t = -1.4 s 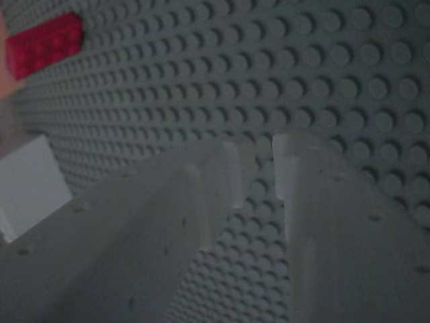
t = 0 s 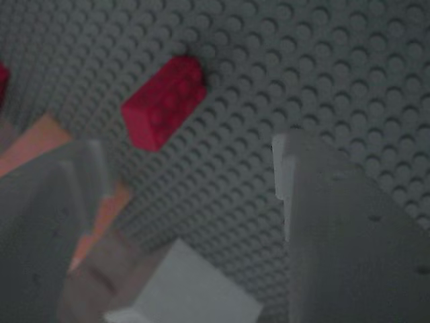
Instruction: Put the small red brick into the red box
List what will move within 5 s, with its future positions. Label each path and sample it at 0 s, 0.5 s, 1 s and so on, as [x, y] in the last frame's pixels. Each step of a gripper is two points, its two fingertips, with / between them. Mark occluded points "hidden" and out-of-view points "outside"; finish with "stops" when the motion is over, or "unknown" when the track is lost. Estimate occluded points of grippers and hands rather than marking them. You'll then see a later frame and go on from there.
small red brick: [164, 103] [196, 100] [220, 103] [212, 127] [215, 143] [224, 156] [230, 163] [230, 164] [230, 164] hidden hidden
gripper: [113, 160]/[274, 155] [99, 159]/[274, 155] [90, 159]/[274, 155] [100, 159]/[274, 155] [128, 158]/[274, 155] [165, 158]/[274, 155] [188, 157]/[274, 155] [188, 157]/[274, 155] [188, 157]/[274, 155] [210, 157]/[274, 155] [231, 157]/[274, 155]

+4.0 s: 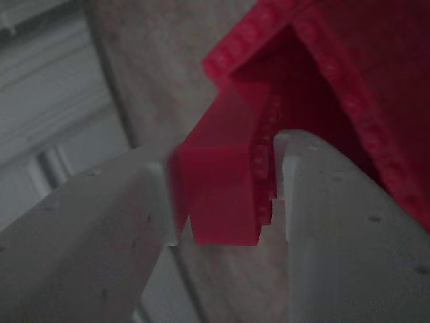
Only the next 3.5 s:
gripper: [188, 157]/[274, 155] [210, 157]/[274, 155] [231, 157]/[274, 155] [253, 156]/[274, 155] stops

